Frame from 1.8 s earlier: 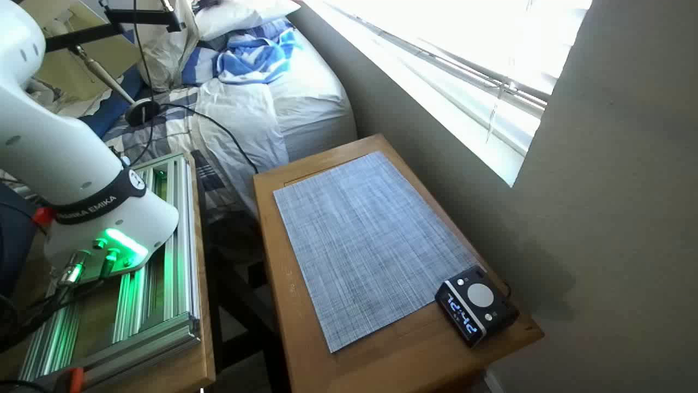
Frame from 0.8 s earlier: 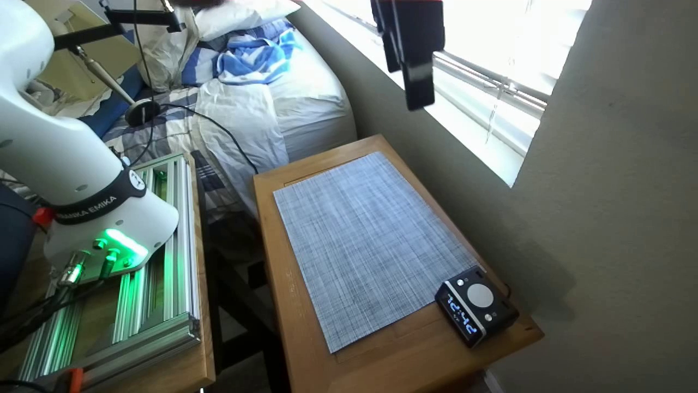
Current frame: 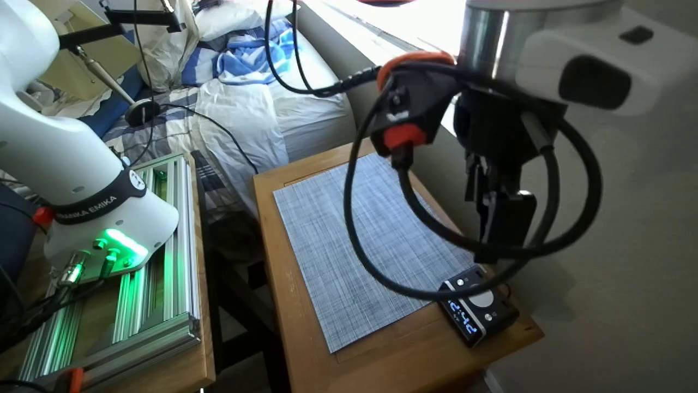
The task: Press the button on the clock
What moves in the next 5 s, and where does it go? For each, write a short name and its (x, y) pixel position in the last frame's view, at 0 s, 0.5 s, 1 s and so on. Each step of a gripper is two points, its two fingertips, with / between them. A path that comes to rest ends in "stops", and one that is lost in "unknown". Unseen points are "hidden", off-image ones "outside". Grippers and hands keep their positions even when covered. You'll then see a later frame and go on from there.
gripper: (484, 260)/(474, 204) (496, 284)/(485, 227) (499, 294)/(490, 239) (490, 318)/(488, 285) (485, 321)/(486, 319) (483, 313)/(483, 313) (484, 316)/(484, 315) (486, 317)/(486, 316) (491, 321)/(491, 320) stops

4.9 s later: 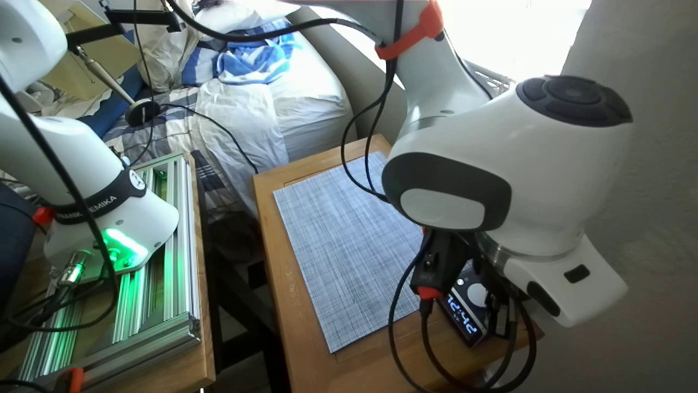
gripper: (491, 320)/(491, 320) (491, 321)/(491, 321) (492, 321)/(492, 321) (492, 321)/(492, 321) (493, 322)/(493, 321) (493, 322)/(493, 322) (493, 322)/(493, 322) (493, 322)/(493, 322) (493, 322)/(493, 322) (501, 323)/(501, 322) (516, 323)/(517, 311)

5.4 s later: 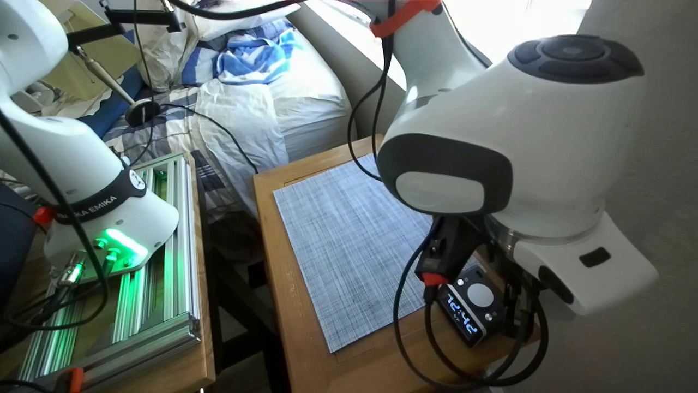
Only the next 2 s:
gripper: (513, 331)/(517, 295) (509, 327)/(517, 269) (506, 296)/(514, 235) (504, 267)/(511, 205) (505, 263)/(511, 200)

